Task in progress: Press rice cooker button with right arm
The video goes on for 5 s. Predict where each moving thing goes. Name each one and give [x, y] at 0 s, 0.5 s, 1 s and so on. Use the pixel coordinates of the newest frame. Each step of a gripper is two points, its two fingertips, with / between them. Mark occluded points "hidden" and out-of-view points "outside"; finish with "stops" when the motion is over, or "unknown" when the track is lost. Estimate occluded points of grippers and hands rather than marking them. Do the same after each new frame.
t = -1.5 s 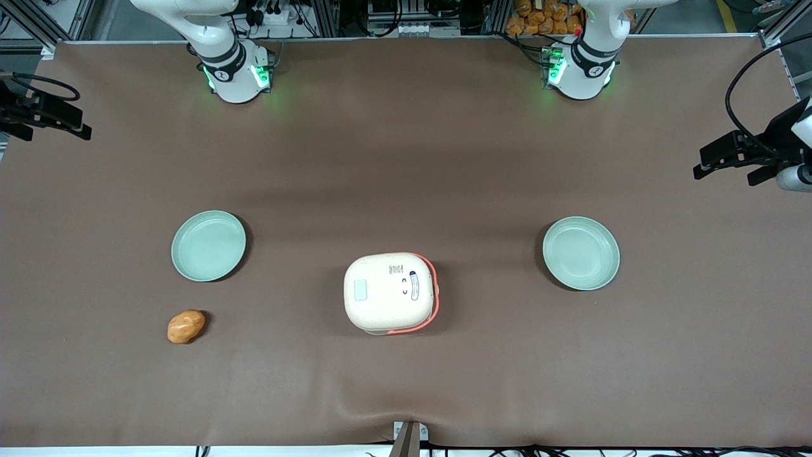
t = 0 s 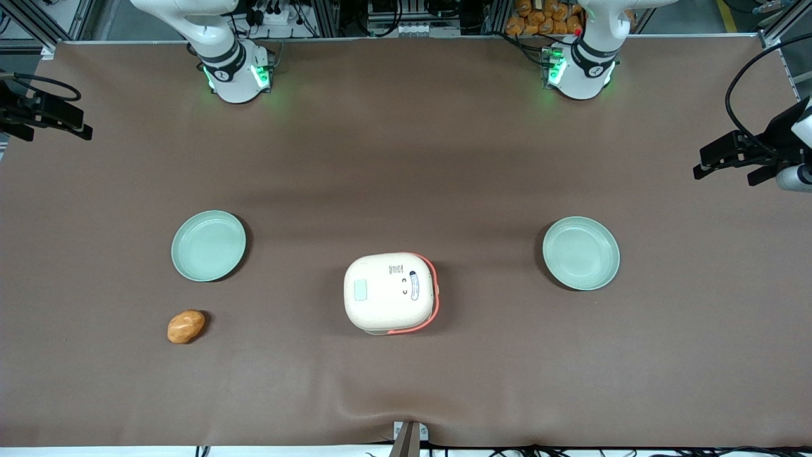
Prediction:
gripper: [37, 136]/[91, 135] [43, 137]/[97, 135] [82, 141]/[135, 134] [152, 173]/[199, 159] [258, 212]/[265, 209] [322, 235]/[323, 235] [358, 267]/[358, 267] [354, 286]/[355, 286] [356, 291]/[356, 291] stops

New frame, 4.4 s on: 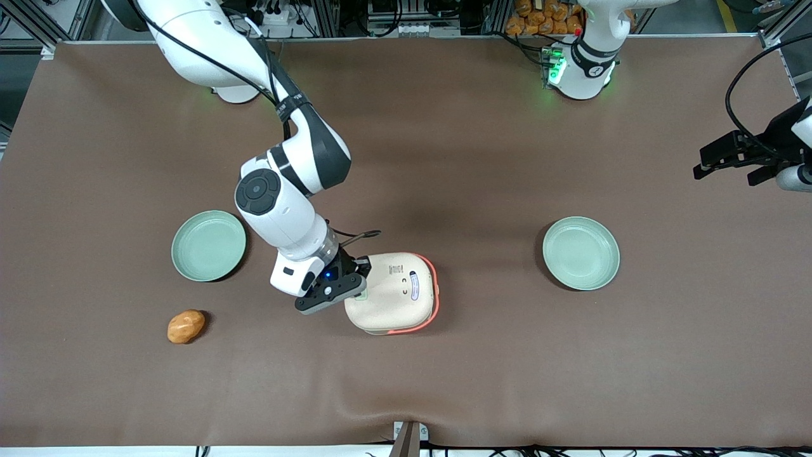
gripper: [357, 294]/[358, 294] [360, 294]/[360, 294] [361, 293]/[362, 293] [363, 293]/[364, 293] [364, 293]/[364, 293] [355, 283]/[364, 279] [323, 282]/[357, 267] [270, 257]/[312, 240] [171, 208]/[217, 196] [71, 182]/[121, 180] [60, 163]/[111, 163]

